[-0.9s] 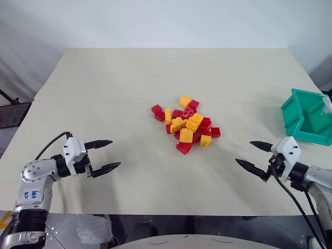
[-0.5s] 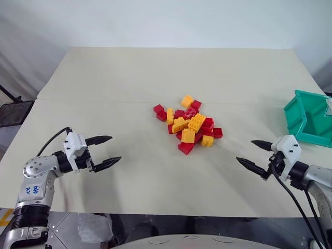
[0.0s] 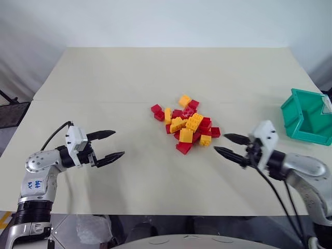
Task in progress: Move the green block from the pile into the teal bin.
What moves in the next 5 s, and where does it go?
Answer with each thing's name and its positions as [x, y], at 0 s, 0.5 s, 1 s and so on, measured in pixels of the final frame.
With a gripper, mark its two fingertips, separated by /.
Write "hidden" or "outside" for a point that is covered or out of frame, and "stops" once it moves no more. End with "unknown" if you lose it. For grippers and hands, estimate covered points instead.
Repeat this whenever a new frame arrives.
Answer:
long yellow block: [195, 121] [195, 120] [203, 109] [212, 99] [215, 96] [217, 96] [214, 96] [214, 95] [211, 94] stops
square yellow block: [186, 135] hidden hidden [197, 131] [192, 137] [193, 139] [192, 138] [192, 138] [186, 138] stops
square yellow block: [205, 140] [206, 139] [211, 143] [216, 146] [219, 147] [221, 148] [219, 146] [219, 146] [216, 145] stops
sloped yellow block: [178, 124] [177, 123] [182, 122] [186, 120] [188, 121] [190, 122] [187, 121] [187, 121] [184, 122] stops
red block: [215, 132] [215, 132] hidden hidden hidden [226, 143] [223, 141] [223, 141] [220, 139] stops
red block: [205, 123] [205, 122] hidden hidden hidden [232, 123] [229, 122] hidden hidden hidden hidden
red block: [196, 136] hidden hidden [204, 142] [205, 142] [207, 142] [205, 141] [205, 142] [202, 141] stops
left gripper: [116, 132]/[125, 153] [126, 129]/[133, 151] [130, 127]/[137, 151] [134, 126]/[141, 150] [135, 125]/[142, 149] [135, 124]/[141, 148] [134, 125]/[140, 149] [133, 129]/[140, 152] stops
right gripper: [224, 135]/[213, 147] [156, 133]/[156, 135] [175, 126]/[175, 128] [194, 118]/[195, 121] [199, 119]/[199, 121] [240, 126]/[233, 139] [243, 118]/[231, 137] [208, 115]/[201, 132] [195, 117]/[187, 133] [197, 116]/[188, 131] [199, 116]/[190, 132]

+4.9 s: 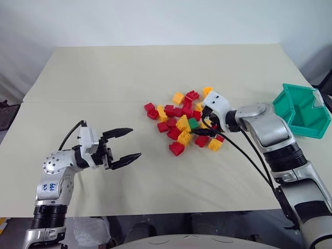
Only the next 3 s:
green block: [193, 124] [193, 126] [193, 126] [194, 126] [223, 110] [292, 100] [318, 115]
long yellow block: [210, 94] [210, 94] [210, 94] [210, 94] [214, 95] [215, 95] [217, 95]
left gripper: [133, 130]/[142, 154] [132, 130]/[141, 154] [132, 130]/[142, 153] [133, 130]/[142, 153] [152, 123]/[160, 149] [189, 110]/[197, 136] [201, 102]/[212, 125]
right gripper: [200, 115]/[191, 131] [195, 118]/[188, 136] [191, 120]/[186, 135] [188, 121]/[184, 132] [216, 106]/[211, 113] [284, 97]/[280, 102] [314, 96]/[303, 101]

